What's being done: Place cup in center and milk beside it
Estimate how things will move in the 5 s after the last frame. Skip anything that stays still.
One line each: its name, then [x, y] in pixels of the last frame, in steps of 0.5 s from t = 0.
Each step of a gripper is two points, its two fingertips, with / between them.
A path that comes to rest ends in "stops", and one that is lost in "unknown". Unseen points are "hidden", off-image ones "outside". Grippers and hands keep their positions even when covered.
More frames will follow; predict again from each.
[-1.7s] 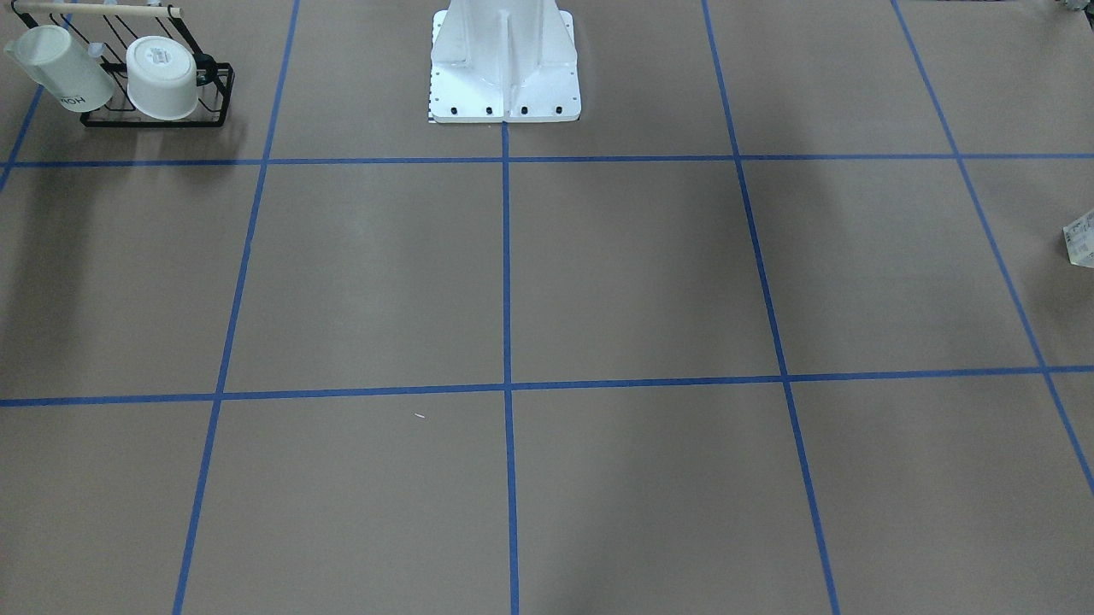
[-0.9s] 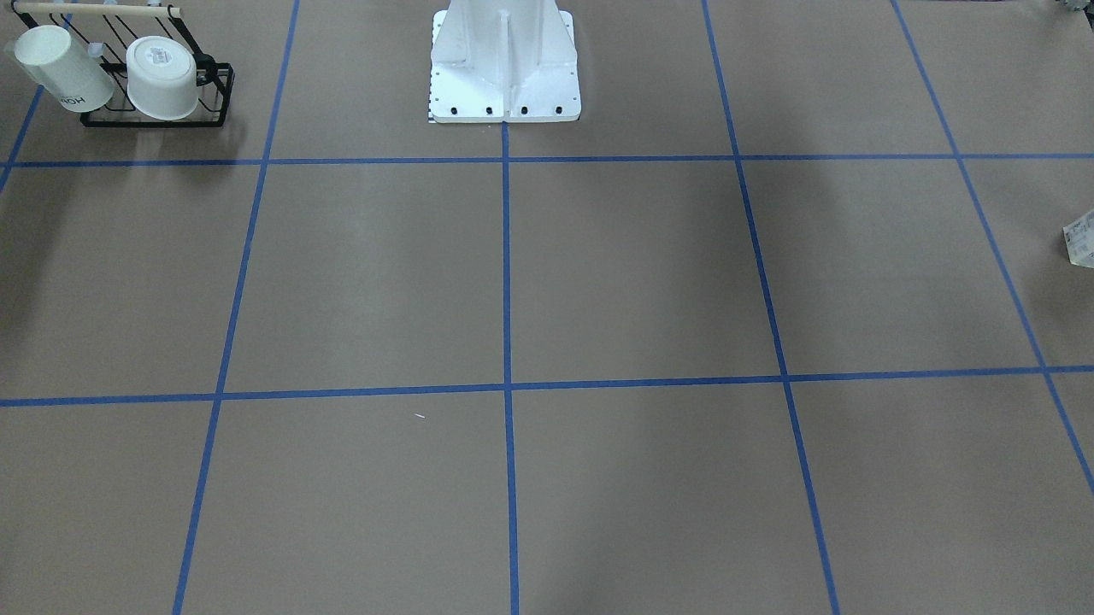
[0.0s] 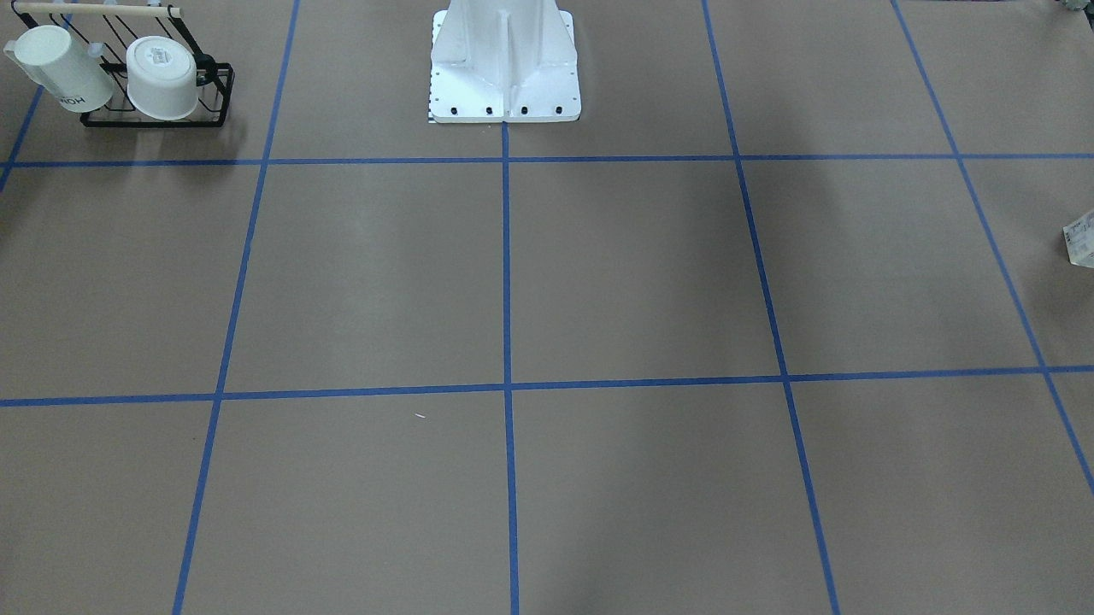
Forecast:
white mug with dark interior: hidden hidden hidden hidden hidden [351, 284] [419, 312] [487, 340] [521, 354] stops
robot's right gripper: outside outside outside outside [63, 264]/[59, 264] [375, 291]/[372, 291] [485, 335]/[482, 335] [507, 351]/[484, 350] [448, 350]/[379, 348] [418, 348]/[348, 348] [415, 348]/[345, 347]

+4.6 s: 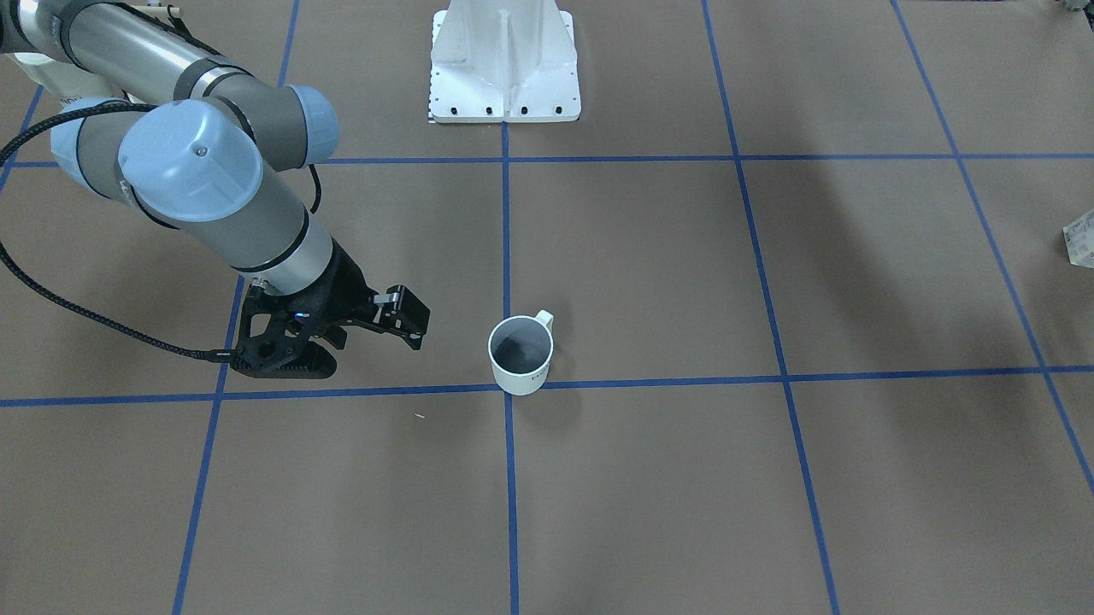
blue and white milk carton: [1085, 237] [1087, 242] [1088, 246] [1080, 253] [1000, 287] [920, 321] [817, 339] [708, 354] [600, 368] stops
robot's left gripper: outside outside outside outside outside [1037, 303]/[1002, 302] [781, 322]/[744, 324] [671, 349]/[635, 350] [631, 355]/[596, 357] [681, 339]/[604, 339] [938, 275]/[861, 263]
robot's right gripper: [418, 348]/[347, 348] [413, 348]/[343, 347] [397, 343]/[328, 341] [373, 334]/[305, 332] [292, 304]/[226, 302] [135, 254]/[67, 257] [44, 234]/outside [26, 230]/outside [23, 232]/outside [23, 234]/outside [18, 241]/outside

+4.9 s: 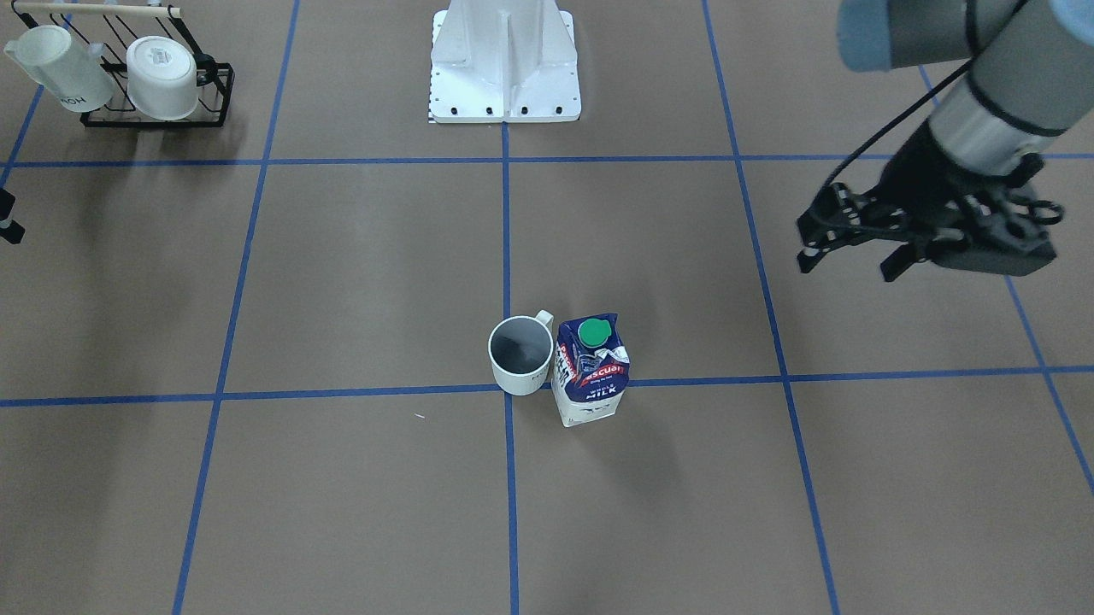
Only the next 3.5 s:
robot's left gripper: [882, 284]/[805, 275] outside/[1064, 223] outside outside outside/[1092, 241] outside/[1089, 224] stops
robot's right gripper: [20, 239]/outside outside outside outside outside outside outside outside

